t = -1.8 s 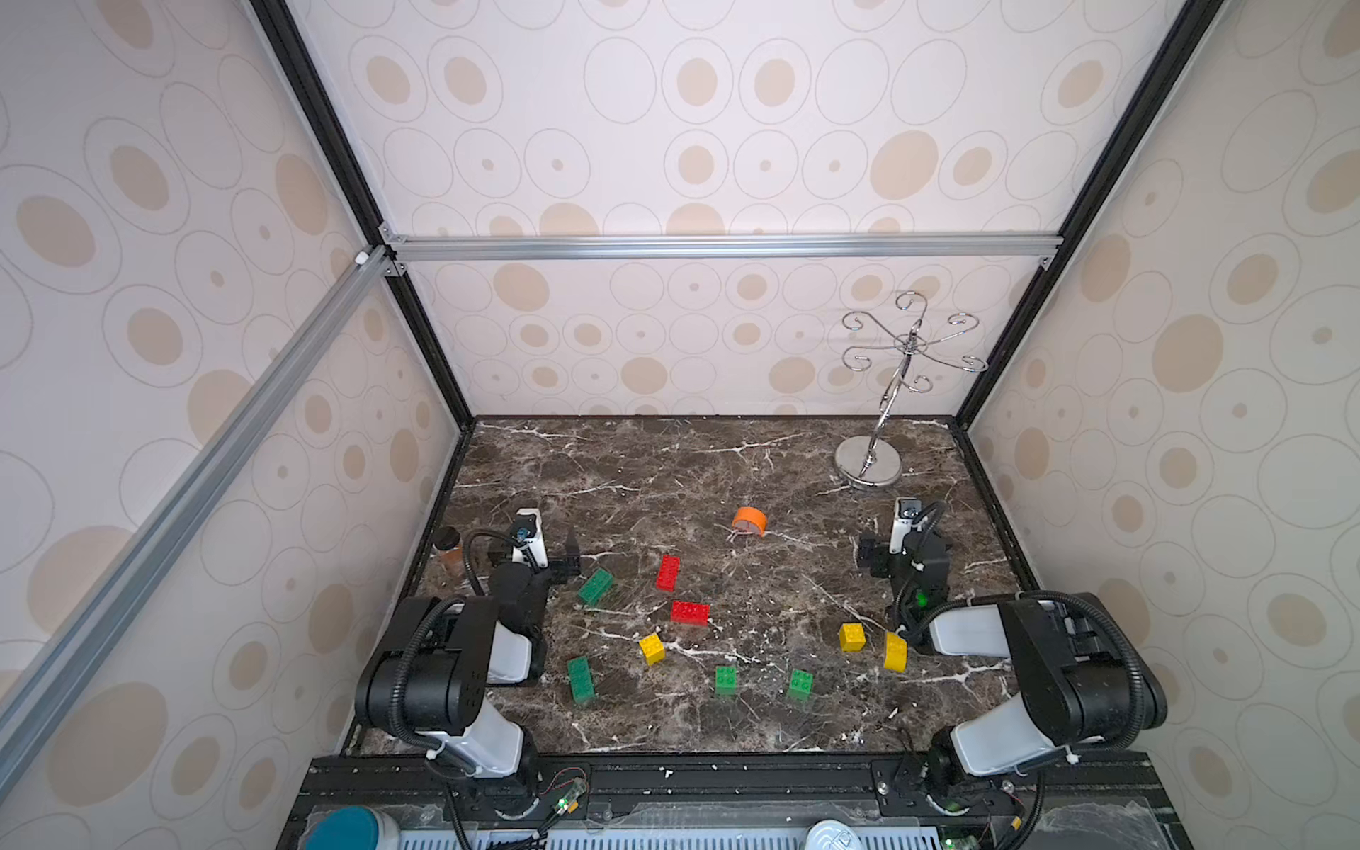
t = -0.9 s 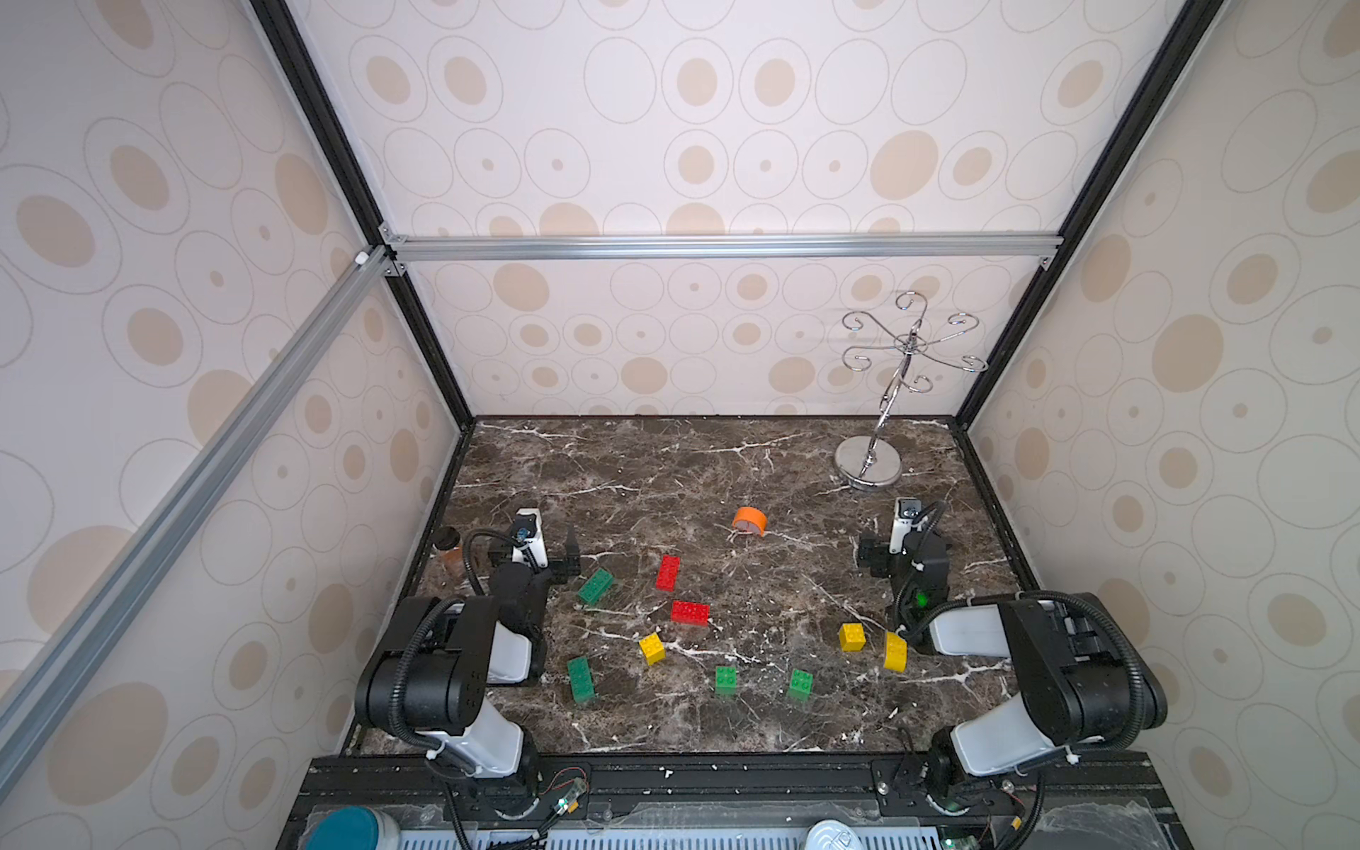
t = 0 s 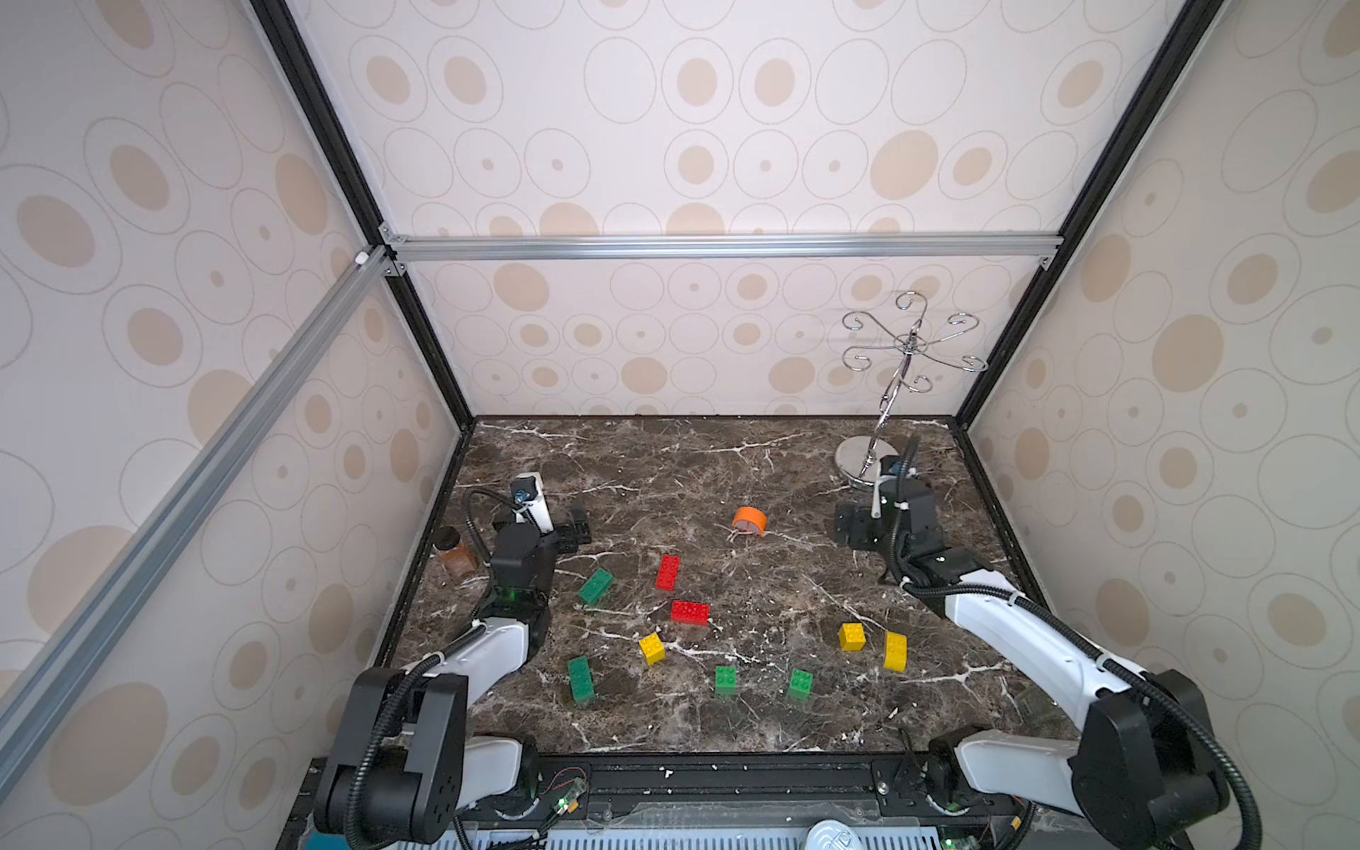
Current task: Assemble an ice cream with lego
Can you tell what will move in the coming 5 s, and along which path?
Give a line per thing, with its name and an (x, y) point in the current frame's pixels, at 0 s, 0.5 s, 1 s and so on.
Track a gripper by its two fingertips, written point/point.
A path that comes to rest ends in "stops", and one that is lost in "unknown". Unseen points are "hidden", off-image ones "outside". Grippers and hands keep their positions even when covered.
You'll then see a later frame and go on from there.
small yellow lego brick: (852, 635) (852, 635) (850, 636) (832, 631) (801, 615) hidden hidden hidden hidden hidden (791, 608)
small green lego brick: (799, 684) (799, 684) (799, 684) (799, 684) (799, 684) (799, 684) (799, 684) (799, 684) (802, 688) hidden (801, 589)
robot's left gripper: (525, 499)/(581, 494) (569, 534)/(618, 529) (573, 536)/(622, 531) (572, 535)/(621, 530) (572, 535)/(621, 530) (572, 536)/(621, 530) (570, 535)/(620, 529) (574, 533)/(623, 526) (574, 533)/(623, 526) (577, 534)/(625, 528) (594, 534)/(640, 532)
robot's right gripper: (846, 505)/(901, 509) (828, 610)/(878, 614) (834, 628)/(868, 630) (830, 631)/(848, 631) (787, 604)/(803, 603) (775, 605)/(813, 606) (774, 638)/(819, 640) (783, 671)/(819, 677) (786, 678)/(811, 683) (791, 652)/(808, 652) (793, 590)/(809, 588)

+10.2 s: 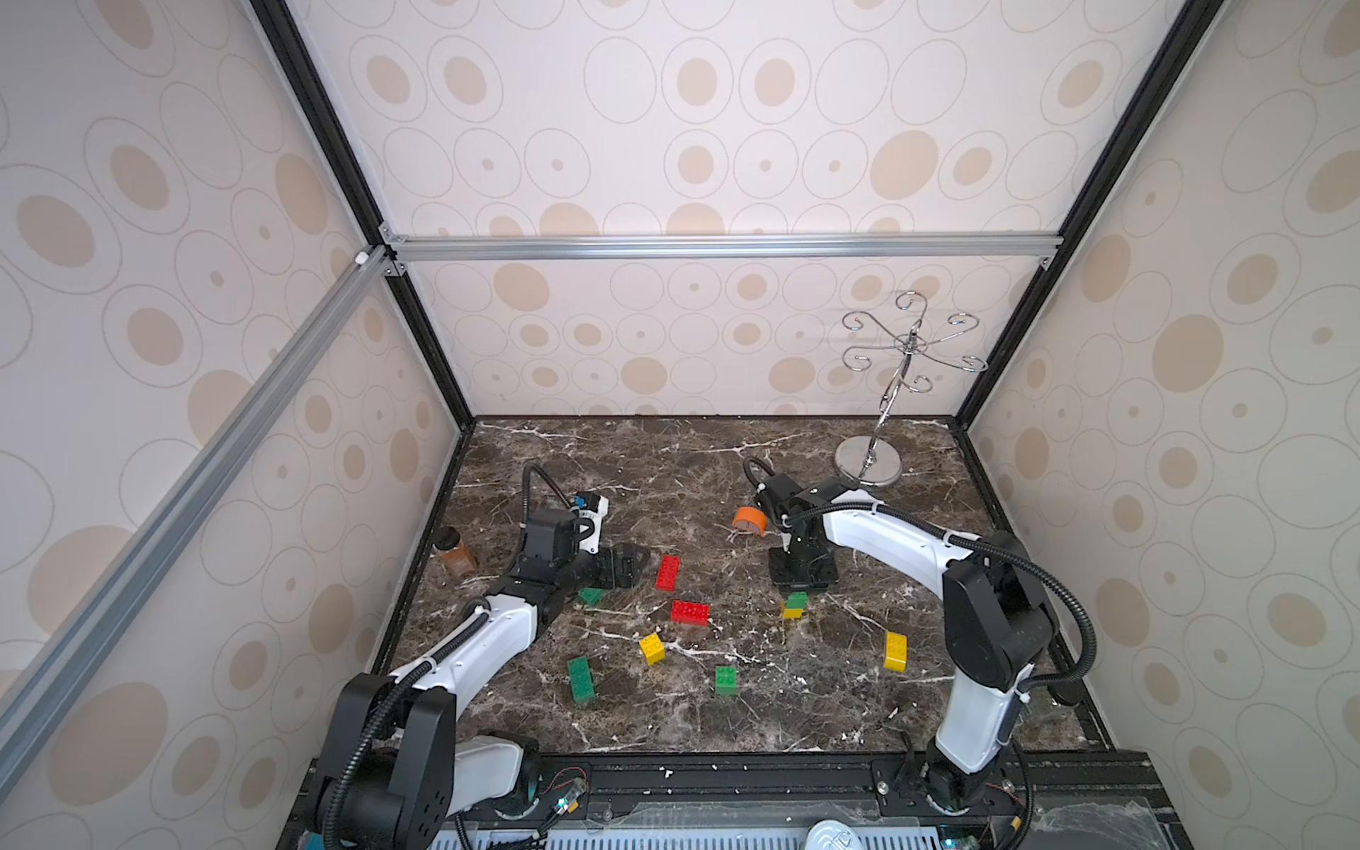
robot's left gripper: (604, 550)/(649, 554) (603, 550)/(649, 554) (602, 551)/(648, 554) (578, 550)/(621, 542) (568, 556)/(610, 546) stops
robot's right gripper: (786, 594)/(803, 593) (776, 600)/(811, 599) (774, 583)/(819, 580) (704, 580)/(753, 576) (668, 599)/(720, 599) (668, 604)/(715, 608) stops

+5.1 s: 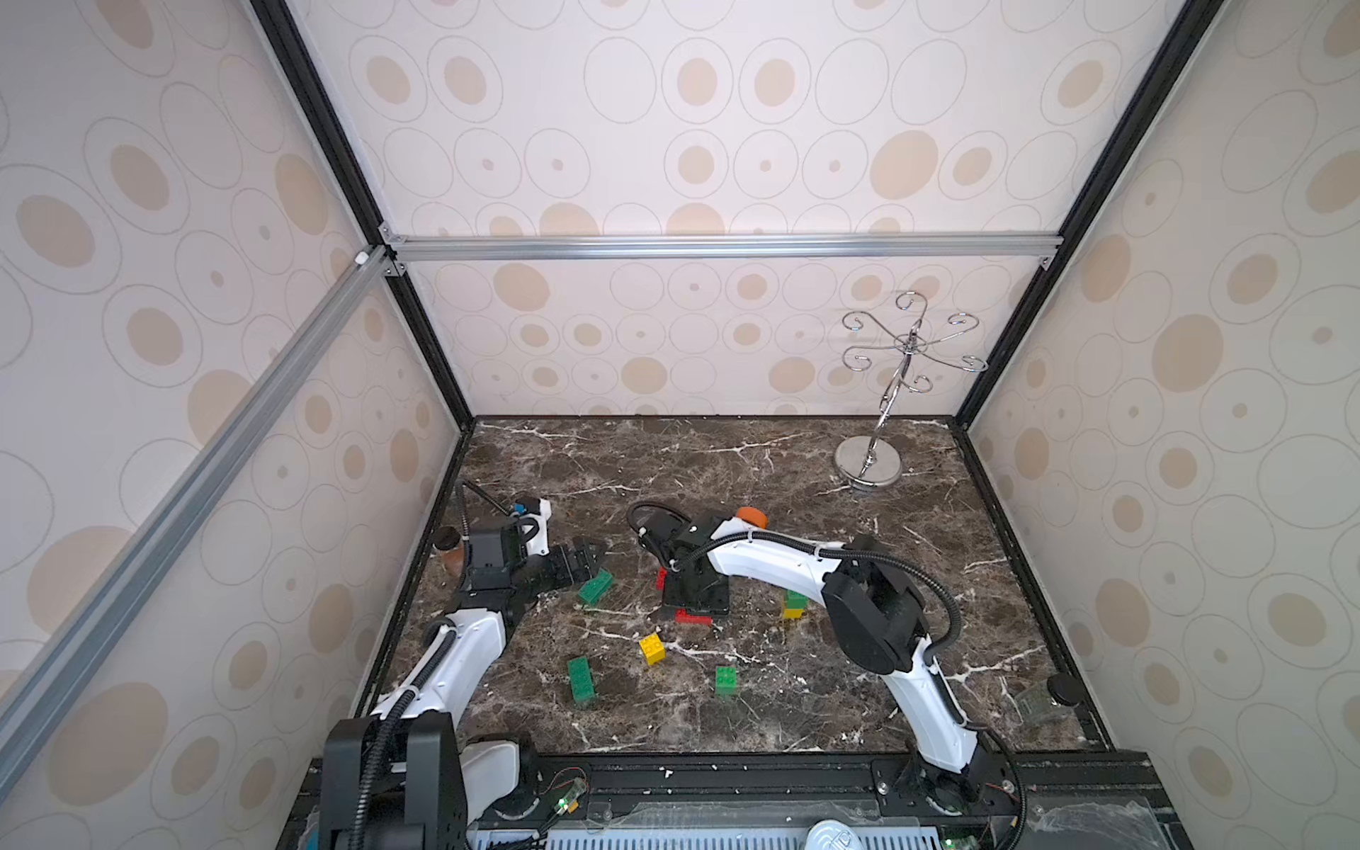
long red lego brick: (695, 612) (706, 591) (759, 574) (803, 576) stops
robot's left gripper: (562, 556)/(604, 545) (564, 556)/(605, 546) (597, 555)/(637, 551) (623, 550)/(659, 551) stops
robot's right gripper: (674, 613)/(709, 616) (686, 597)/(721, 595) (752, 570)/(788, 566) (782, 579)/(817, 577) (780, 583)/(815, 581) (781, 586)/(816, 584) (781, 589)/(815, 587) stops

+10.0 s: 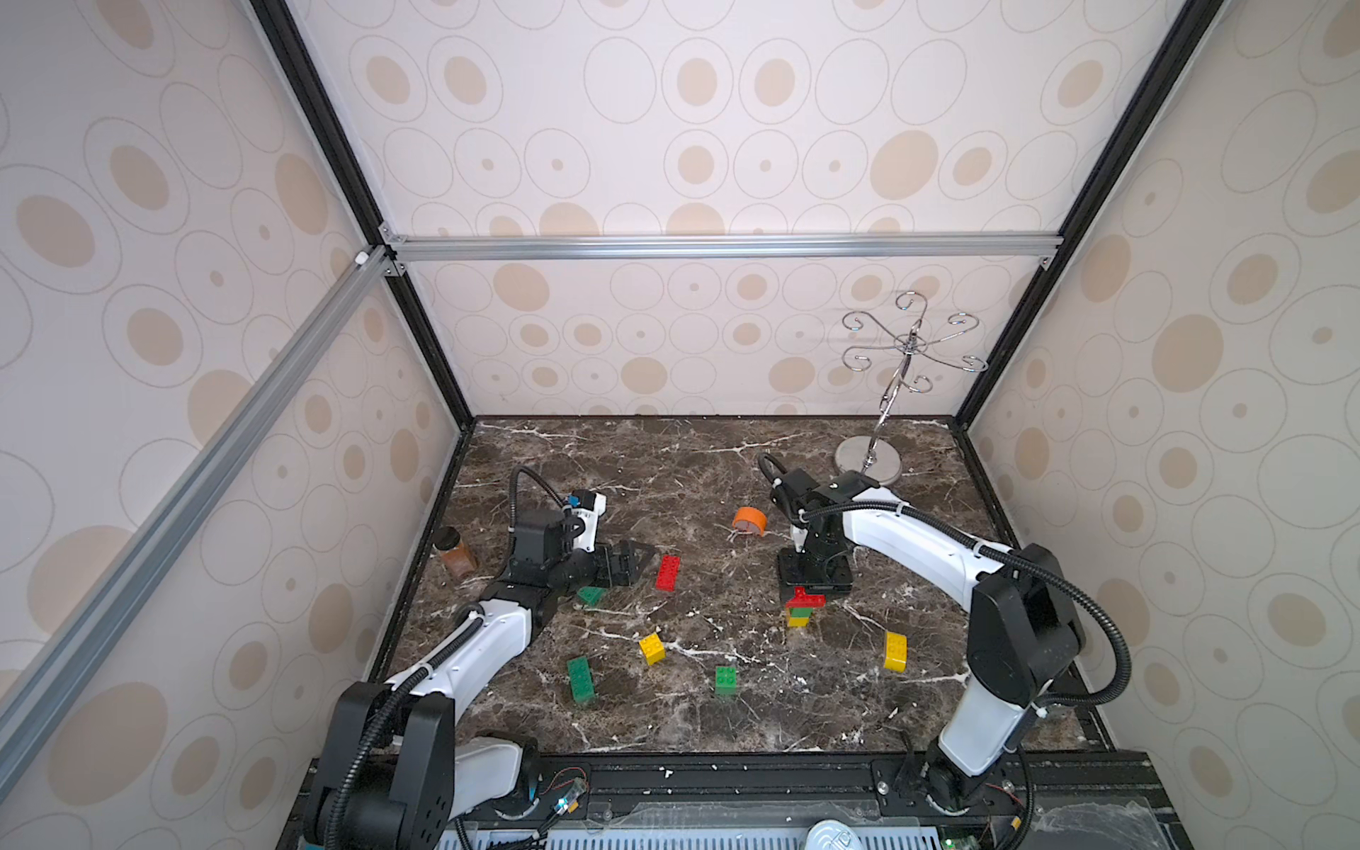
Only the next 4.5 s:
long red lego brick: (667, 572) (667, 572) (667, 572) (673, 574) (684, 579) (694, 583) stops
robot's left gripper: (614, 548)/(654, 550) (613, 546)/(654, 549) (608, 545)/(650, 547) (643, 545)/(689, 548) (655, 566)/(700, 566) (695, 573)/(738, 576) (652, 525)/(700, 521) (566, 555)/(613, 537) (562, 563)/(603, 543) (562, 563)/(602, 543)
robot's right gripper: (786, 601)/(820, 601) (784, 605)/(824, 605) (786, 599)/(834, 598) (794, 568)/(848, 563) (808, 565)/(865, 560) (812, 566)/(870, 561) (769, 560)/(820, 549) (696, 580)/(736, 558) (685, 589)/(720, 565) (683, 597)/(714, 574)

